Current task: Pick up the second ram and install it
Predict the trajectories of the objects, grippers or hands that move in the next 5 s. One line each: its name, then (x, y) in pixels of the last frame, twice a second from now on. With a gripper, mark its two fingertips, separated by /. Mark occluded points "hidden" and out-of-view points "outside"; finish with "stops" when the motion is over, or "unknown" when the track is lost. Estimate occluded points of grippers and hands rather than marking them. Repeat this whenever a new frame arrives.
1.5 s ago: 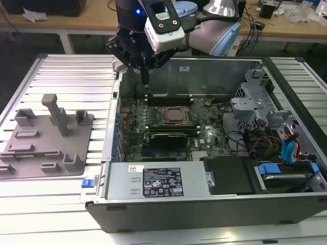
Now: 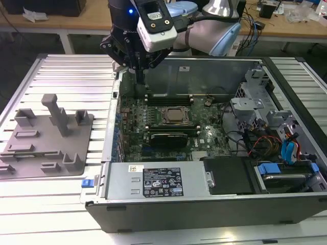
gripper: (139, 87)/(139, 87) (130, 87)/(130, 87) (122, 87)/(122, 87) (117, 87)/(117, 87) (110, 87)/(110, 87) (102, 87)/(102, 87) (93, 88)/(93, 88) (83, 88)/(83, 88) (76, 88)/(76, 88) (68, 89)/(68, 89) (56, 92)/(56, 92)

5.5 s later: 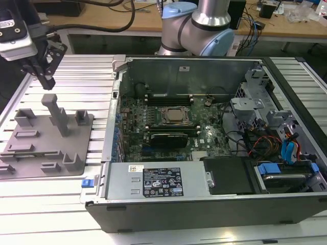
gripper: (49, 93)/(49, 93) (41, 95)/(41, 95) (35, 98)/(35, 98) (28, 101)/(28, 101) (25, 106)/(25, 106) (24, 110)/(24, 110) (20, 114)/(20, 114) (17, 118)/(17, 118) (15, 122)/(15, 122) (13, 128)/(13, 128) (12, 130)/(12, 130)

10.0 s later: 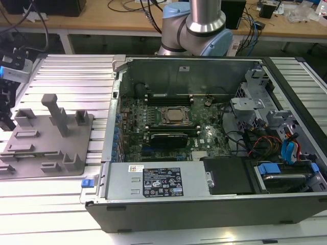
gripper: (9, 135)/(9, 135) (9, 136)/(9, 136) (10, 136)/(10, 136) (12, 136)/(12, 136) (14, 140)/(14, 140) (18, 146)/(18, 146) (21, 150)/(21, 150) (23, 153)/(23, 153) (25, 156)/(25, 156) (26, 157)/(26, 157) (27, 153)/(24, 161)

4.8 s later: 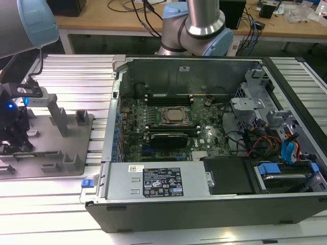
gripper: (26, 156)/(26, 158) (28, 154)/(24, 163) (27, 155)/(23, 164) (25, 155)/(22, 164) (24, 156)/(20, 165) (24, 156)/(21, 165) (23, 158)/(21, 164) (23, 159)/(22, 162) stops

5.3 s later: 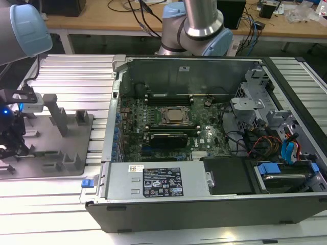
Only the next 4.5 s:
green RAM stick: (30, 154) (27, 152) (21, 144) (15, 135) (8, 125) (2, 112) (0, 100) (0, 89) stops
gripper: (21, 160)/(21, 160) (19, 157)/(19, 157) (13, 149)/(13, 149) (6, 137)/(6, 137) outside outside outside outside outside (2, 90)/(2, 90)

